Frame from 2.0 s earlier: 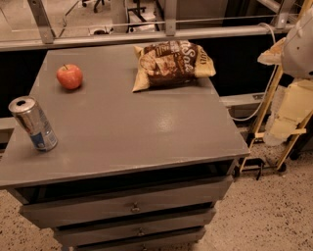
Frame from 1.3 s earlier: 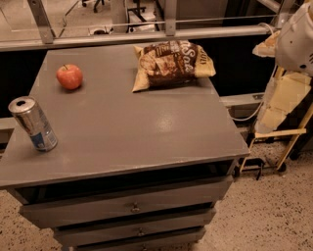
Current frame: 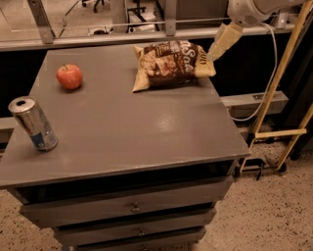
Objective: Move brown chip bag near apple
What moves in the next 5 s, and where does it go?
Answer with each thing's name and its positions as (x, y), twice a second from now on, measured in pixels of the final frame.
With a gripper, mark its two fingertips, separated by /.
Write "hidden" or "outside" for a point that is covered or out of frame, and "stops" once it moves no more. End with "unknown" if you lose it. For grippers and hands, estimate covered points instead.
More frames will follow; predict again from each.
brown chip bag: (172, 65) (172, 65) (172, 65) (172, 65) (172, 65) (170, 64) (168, 62) (169, 60) (172, 54) (162, 47) (153, 42)
robot gripper: (214, 0)/(209, 59) (205, 0)/(201, 59) (199, 11)/(195, 63) (194, 27)/(192, 69) (190, 43)/(188, 74) (189, 48)/(186, 68) (187, 54)/(185, 63) (188, 52)/(186, 61) (192, 45)/(189, 54) (184, 36)/(181, 46) (175, 30)/(172, 40)

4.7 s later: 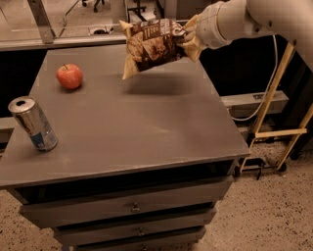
brown chip bag: (158, 45) (150, 41) (141, 37) (135, 39) (128, 39) (123, 40) (121, 45) (119, 51) (116, 55) (113, 59) (114, 64)
robot gripper: (181, 33)/(178, 43) (172, 28)/(169, 39) (164, 24)/(161, 34) (156, 24)/(153, 35) (149, 25)/(146, 35) (143, 26)/(141, 36) (141, 31)/(138, 41) (137, 37)/(135, 47) (134, 40)/(131, 50) (130, 43)/(128, 53) (126, 33)/(126, 62)

